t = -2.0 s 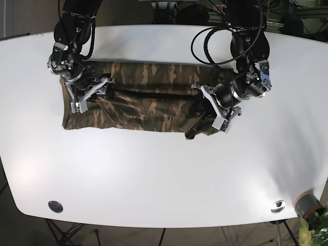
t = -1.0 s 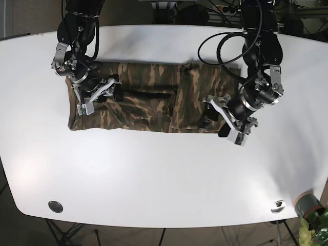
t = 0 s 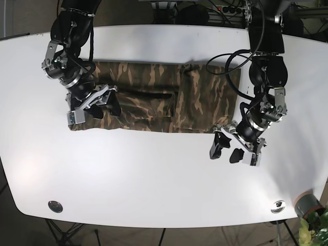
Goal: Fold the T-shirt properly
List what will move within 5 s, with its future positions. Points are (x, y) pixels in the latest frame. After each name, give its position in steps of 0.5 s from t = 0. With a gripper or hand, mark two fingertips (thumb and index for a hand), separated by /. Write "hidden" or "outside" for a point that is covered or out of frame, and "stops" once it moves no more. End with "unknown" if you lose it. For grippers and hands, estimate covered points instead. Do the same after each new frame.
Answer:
camouflage T-shirt: (153, 97) (153, 97) (154, 98) (155, 98) (151, 99) (150, 100) (158, 101) (161, 101) (161, 101) (178, 104) (189, 107)
robot's left gripper: (229, 158)/(212, 154) (233, 126)/(215, 119) (240, 110)/(224, 104) (242, 113)/(227, 109) (241, 111)/(227, 107) (230, 110)/(216, 105) (220, 112)/(218, 110) (243, 112)/(228, 108) (221, 103)/(218, 102) (219, 107)/(216, 106) (218, 106)/(216, 105)
robot's right gripper: (116, 114)/(101, 115) (78, 115)/(68, 110) (75, 105)/(67, 98) (102, 103)/(93, 98) (98, 98)/(97, 97) (92, 108)/(90, 107) (111, 108)/(109, 108) (113, 108)/(111, 109) (113, 110)/(111, 110) (140, 113)/(138, 113) (188, 119)/(185, 120)

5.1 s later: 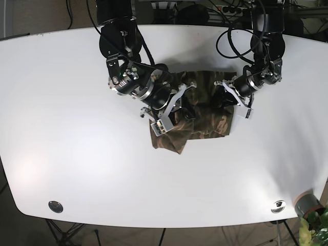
robot's left gripper: (218, 106)/(215, 105) (218, 105)/(215, 104) (217, 105)/(215, 104) (217, 105)/(214, 104) (227, 109)/(224, 108) (229, 97)/(226, 95) (255, 103)/(252, 101) (266, 109)/(263, 108) (265, 108)/(262, 107) (266, 105)/(262, 104) (265, 113)/(262, 112)
robot's right gripper: (193, 118)/(190, 119) (214, 112)/(212, 113) (220, 116)/(198, 124) (217, 110)/(194, 120) (195, 117)/(173, 121) (204, 96)/(184, 101) (229, 84)/(210, 94) (215, 96)/(195, 108) (204, 89)/(184, 96) (224, 126)/(204, 131) (229, 156)/(208, 162)

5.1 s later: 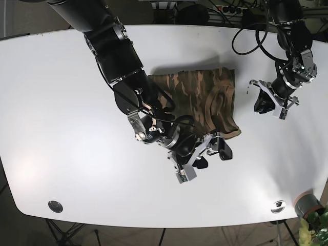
camouflage T-shirt: (194, 107) (194, 107) (193, 108) (194, 114) (191, 116) (192, 117) (191, 119) (195, 121) (215, 116) (216, 116) (221, 117)
robot's left gripper: (260, 112)/(257, 111) (234, 117)/(231, 115) (207, 100)/(204, 97) (219, 107)/(216, 106) (223, 113)/(220, 111) (223, 90)/(220, 88) (220, 117)/(217, 115) (227, 137)/(224, 135) (234, 143)/(226, 136) (221, 142)/(205, 136) (211, 129)/(195, 123)
robot's right gripper: (227, 157)/(205, 164) (200, 141)/(179, 146) (162, 144)/(157, 144) (155, 141)/(151, 141) (154, 152)/(150, 152) (156, 152)/(152, 152) (149, 134)/(146, 134) (160, 109)/(156, 109) (191, 92)/(188, 93) (175, 100)/(172, 101) (168, 98)/(164, 99)

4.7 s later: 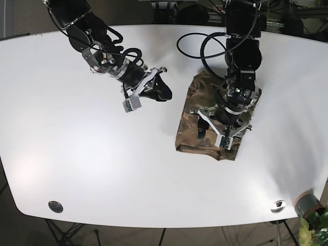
camouflage T-shirt: (217, 116) (223, 117) (284, 106) (315, 92) (317, 87) stops
navy white-striped T-shirt: hidden hidden hidden hidden hidden hidden hidden hidden hidden (64, 164) (153, 129)
robot's left gripper: (221, 144)/(203, 139) (228, 126)/(213, 121) (294, 108)/(281, 105) (323, 100)/(310, 96) (327, 122)/(315, 117) (302, 132)/(286, 125) (265, 116)/(247, 110) (248, 98)/(229, 95) (226, 69)/(207, 66) (228, 18)/(209, 12) (226, 3)/outside
robot's right gripper: (170, 98)/(167, 100) (164, 98)/(161, 99) (165, 95)/(162, 96) (170, 97)/(167, 99) (171, 99)/(168, 100) (148, 106)/(144, 108) (118, 97)/(114, 98) (98, 73)/(94, 74) (91, 43)/(87, 43) (91, 12)/(87, 13) outside/(86, 0)

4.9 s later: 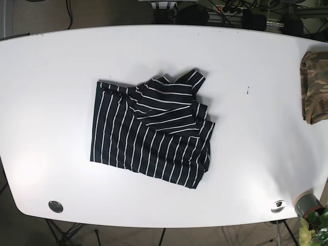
robot's left gripper: (226, 2)/outside (226, 12)/(207, 6) (229, 28)/(205, 20) (239, 49)/(214, 42) (241, 66)/(216, 60) (240, 85)/(215, 80) (257, 98)/(232, 96) (256, 97)/(232, 94) (258, 99)/(234, 96) stops
robot's right gripper: outside outside/(86, 0) (92, 18)/(84, 19) (105, 44)/(86, 48) (118, 74)/(99, 79) (151, 96)/(132, 106) (175, 120)/(158, 132) (196, 124)/(179, 134) (196, 119)/(182, 132) (187, 124)/(172, 135) (192, 117)/(177, 128)

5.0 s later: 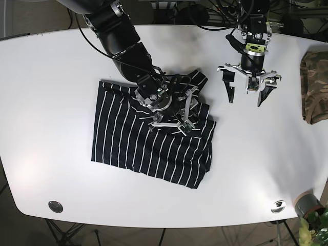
camouflage T-shirt: (317, 87) (317, 87) (317, 87) (317, 87) (317, 87) (317, 87) (316, 91) (295, 130) (264, 180) hidden hidden
navy white-striped T-shirt: (154, 130) (154, 132) (154, 134) (154, 136) (154, 137) (154, 137) (154, 137) (154, 137) (152, 143) (145, 157) (139, 169)
human hand: outside outside outside outside (276, 232)/(278, 219) (299, 187)/(303, 173) (321, 137)/(326, 122) (300, 163)/(304, 149) (270, 211)/(274, 199) outside outside
robot's left gripper: (258, 99)/(234, 96) (259, 100)/(235, 96) (255, 97)/(231, 95) (237, 97)/(213, 93) (233, 100)/(209, 95) (232, 95)/(209, 91) stops
robot's right gripper: (192, 117)/(177, 128) (183, 125)/(182, 126) (163, 168)/(162, 169) (150, 236)/(149, 238) outside (143, 203)/(115, 216) (142, 168)/(120, 175) (157, 157)/(136, 161) (143, 160)/(142, 160) (127, 211)/(125, 212) outside

